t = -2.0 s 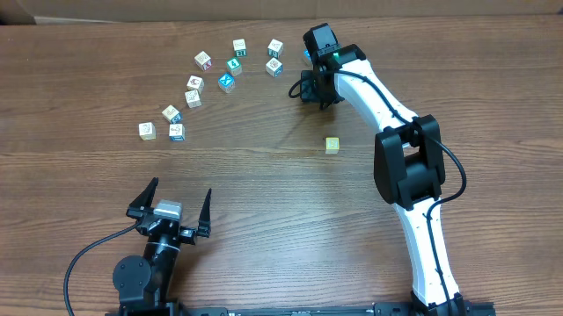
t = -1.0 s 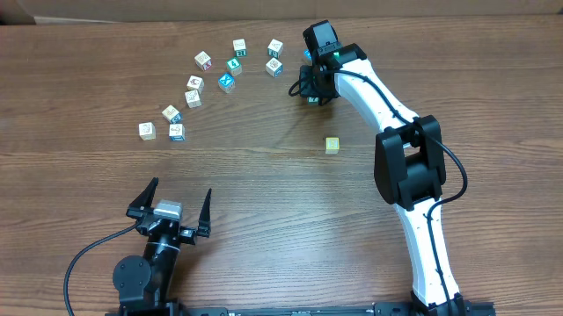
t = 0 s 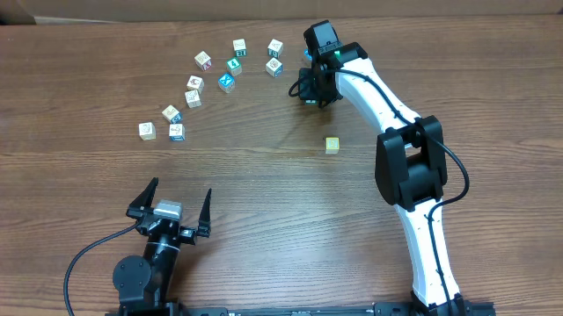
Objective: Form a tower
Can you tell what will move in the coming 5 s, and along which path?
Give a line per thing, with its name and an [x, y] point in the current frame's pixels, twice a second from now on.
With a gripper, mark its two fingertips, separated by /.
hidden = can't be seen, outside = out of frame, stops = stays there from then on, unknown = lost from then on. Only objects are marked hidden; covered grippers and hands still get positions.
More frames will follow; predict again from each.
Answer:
robot's right gripper: [304, 92]/[318, 93] [301, 91]/[320, 92] [293, 92]/[329, 93] [294, 92]/[328, 93] [294, 92]/[328, 93] [293, 88]/[328, 91] [354, 64]/[391, 75] [419, 70]/[456, 88] [428, 70]/[464, 89] stops

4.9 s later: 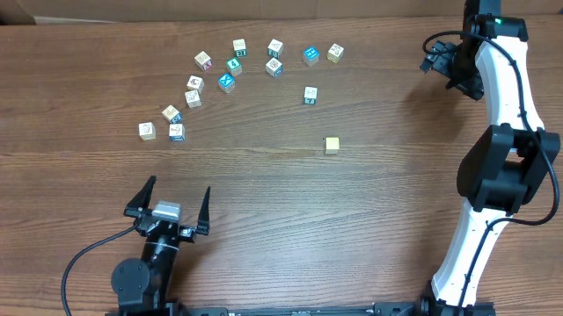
robot's left gripper: [155, 178]/[204, 187] [148, 174]/[201, 186] [124, 103]/[183, 116] [142, 49]/[188, 52] [176, 74]/[192, 70] [172, 95]/[196, 90] [180, 100]/[198, 95] [189, 97]/[203, 93] [186, 99]/[200, 96] stops

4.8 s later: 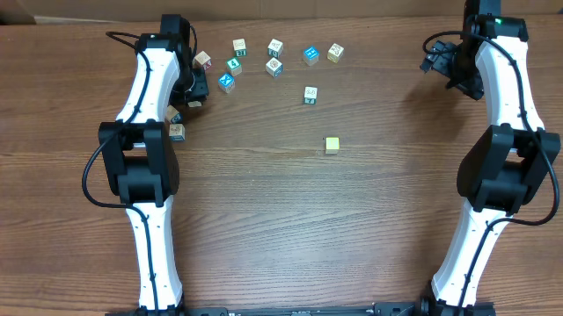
white letter block: [194, 100] hidden hidden hidden [295, 90] hidden hidden hidden hidden hidden hidden
robot's left gripper: [188, 102]/[200, 99] [189, 99]/[198, 97] [187, 92]/[194, 91] [210, 55]/[217, 52] [267, 82]/[275, 80] [311, 102]/[320, 102] [325, 110]/[333, 109] [324, 120]/[333, 120] [325, 121]/[333, 120] [329, 125]/[337, 125] [327, 125]/[335, 125]

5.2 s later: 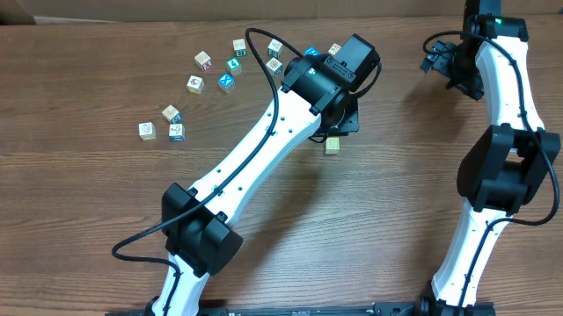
robot's left gripper: [328, 126]/[336, 126] [328, 126]/[336, 126] [324, 128]/[332, 127] [326, 129]/[334, 129] [328, 128]/[335, 127] [328, 131]/[336, 131] [327, 136]/[334, 136] stops

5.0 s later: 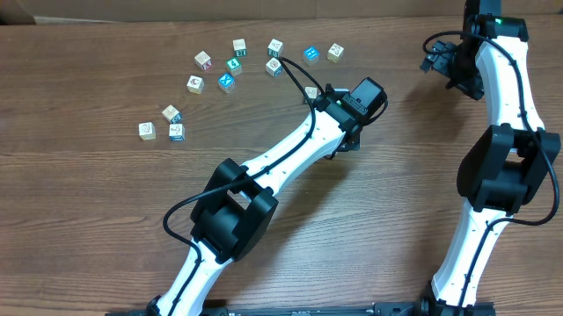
robot's left gripper: [327, 138]/[334, 138] [318, 138]/[342, 139] [324, 135]/[341, 138] [327, 135]/[338, 137] [326, 136]/[337, 138] [327, 137]/[336, 138] [326, 137]/[336, 139] [328, 138]/[335, 140] [327, 139]/[335, 140] [322, 140]/[336, 143] [312, 129]/[341, 134]

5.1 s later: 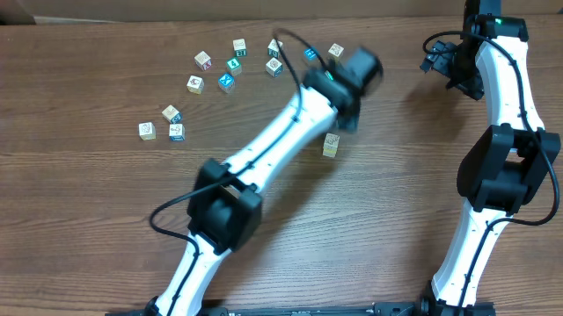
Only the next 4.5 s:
blue X block: [226, 83] [226, 83] [226, 83] [226, 83] [226, 83] hidden hidden [252, 124] [253, 134] [265, 142]
robot's left gripper: [310, 110]/[340, 114] [225, 54]/[261, 44] [200, 65]/[231, 54] [213, 83]/[230, 75] [215, 78]/[231, 70] [219, 86]/[230, 80] [223, 93]/[230, 91] [252, 131]/[258, 128] [249, 131]/[257, 129] [260, 139]/[268, 138]

